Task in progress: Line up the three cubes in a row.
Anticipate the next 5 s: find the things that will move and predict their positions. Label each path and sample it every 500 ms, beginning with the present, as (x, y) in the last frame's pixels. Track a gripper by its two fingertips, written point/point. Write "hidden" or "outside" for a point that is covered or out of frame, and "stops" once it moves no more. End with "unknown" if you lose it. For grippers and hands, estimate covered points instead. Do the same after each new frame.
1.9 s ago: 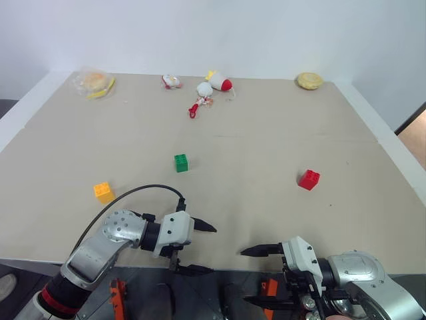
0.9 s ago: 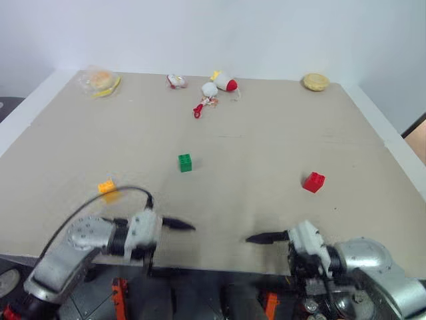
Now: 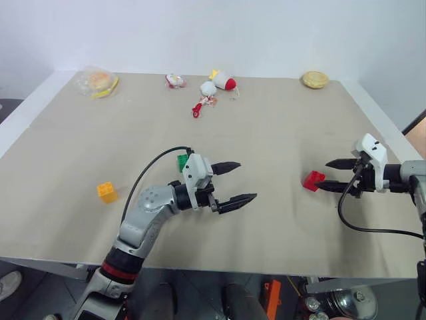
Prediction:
red cube: (312, 181) (310, 179) (292, 192) (274, 206) (274, 211) stops
green cube: (182, 163) (182, 163) (182, 163) (182, 163) (182, 163) (182, 163) (182, 163) (180, 163) (194, 169) (220, 195) (230, 207)
left gripper: (241, 165)/(258, 194) (251, 151)/(271, 180) (234, 169)/(245, 201) (216, 186)/(219, 221) (210, 170)/(215, 203) (194, 143)/(203, 171) (184, 149)/(189, 172) (183, 154)/(187, 171) (197, 160)/(200, 175) (224, 185)/(225, 200) (235, 197)/(236, 212)
right gripper: (325, 165)/(313, 183) (316, 169)/(307, 183) (295, 182)/(290, 198) (273, 195)/(272, 213) (266, 181)/(267, 206) (256, 157)/(255, 190) (249, 151)/(240, 182) (252, 151)/(242, 181) (271, 155)/(261, 188) (284, 172)/(278, 206) (286, 175)/(280, 210)

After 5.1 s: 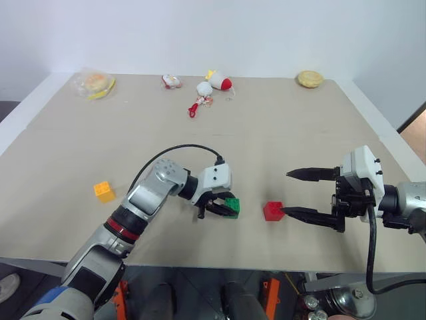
yellow cube: (106, 192) (106, 192) hidden (106, 192) (106, 192) (104, 191) (118, 182) (142, 167) (178, 205) (187, 209) (189, 210)
left gripper: (236, 198)/(238, 213) (238, 201)/(239, 217) (225, 173)/(229, 199) (157, 146)/(175, 162) (96, 159)/(125, 158) (92, 178)/(120, 176) (109, 175)/(133, 176) (135, 163)/(156, 167) (187, 201)/(187, 216) (197, 204)/(196, 220) (189, 174)/(195, 187)
right gripper: (286, 175)/(280, 209) (286, 177)/(280, 212) (281, 167)/(275, 202) (251, 149)/(246, 184) (217, 146)/(218, 180) (210, 149)/(213, 183) (218, 147)/(220, 182) (233, 143)/(233, 179) (254, 168)/(250, 205) (263, 173)/(256, 210) (275, 161)/(263, 192)

